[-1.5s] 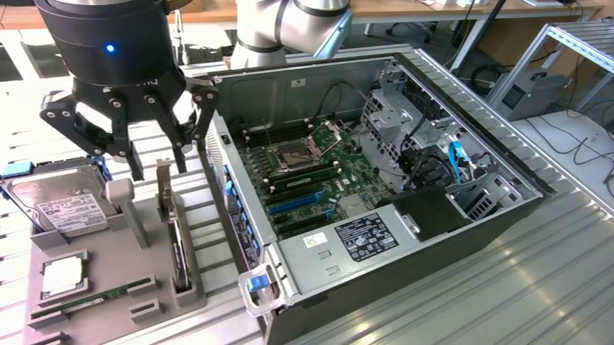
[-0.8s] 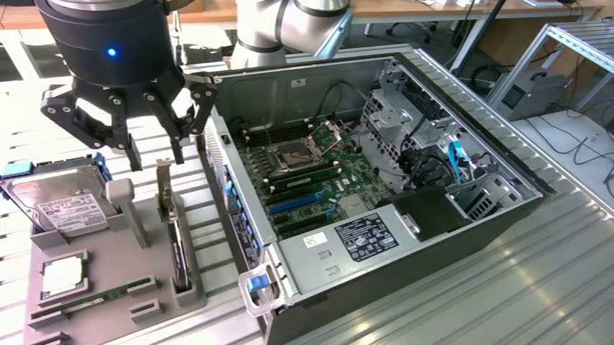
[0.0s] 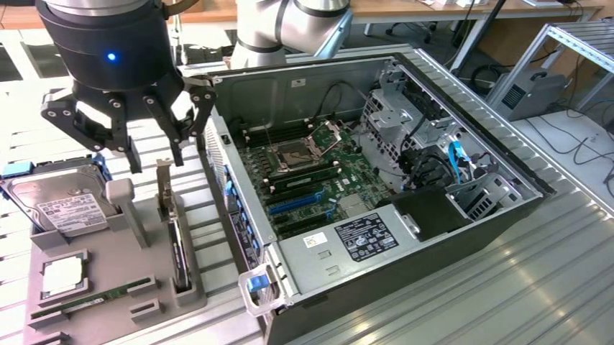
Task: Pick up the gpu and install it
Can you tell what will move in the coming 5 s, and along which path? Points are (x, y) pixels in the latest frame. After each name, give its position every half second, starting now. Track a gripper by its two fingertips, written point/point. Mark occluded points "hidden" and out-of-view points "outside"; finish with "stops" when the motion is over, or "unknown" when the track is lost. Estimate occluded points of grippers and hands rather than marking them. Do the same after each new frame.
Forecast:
gripper: (178, 159)/(140, 166) (178, 162)/(141, 168) (178, 163)/(141, 170) (178, 165)/(141, 171) (178, 166)/(142, 172) (179, 167)/(142, 174) (179, 168)/(143, 175) (179, 170)/(143, 176) stops

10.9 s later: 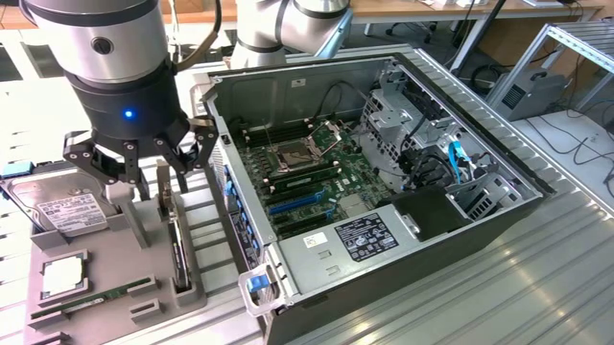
gripper: (183, 186)/(149, 193) (183, 187)/(149, 194) (183, 188)/(149, 195) (184, 189)/(150, 196) (184, 190)/(150, 197) (184, 191)/(150, 198) (184, 192)/(150, 199) (185, 196)/(151, 203) (183, 202)/(150, 209) stops

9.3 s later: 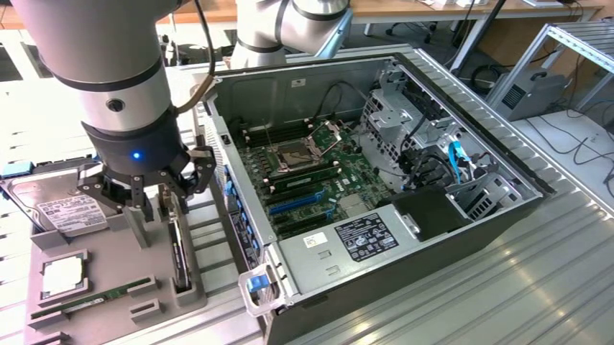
gripper: (184, 207)/(153, 214) (184, 207)/(153, 214) (184, 208)/(153, 214) (185, 209)/(154, 216) (185, 211)/(155, 218) (185, 212)/(155, 219) (186, 213)/(155, 220) (186, 214)/(156, 221) (186, 216)/(156, 222) stops

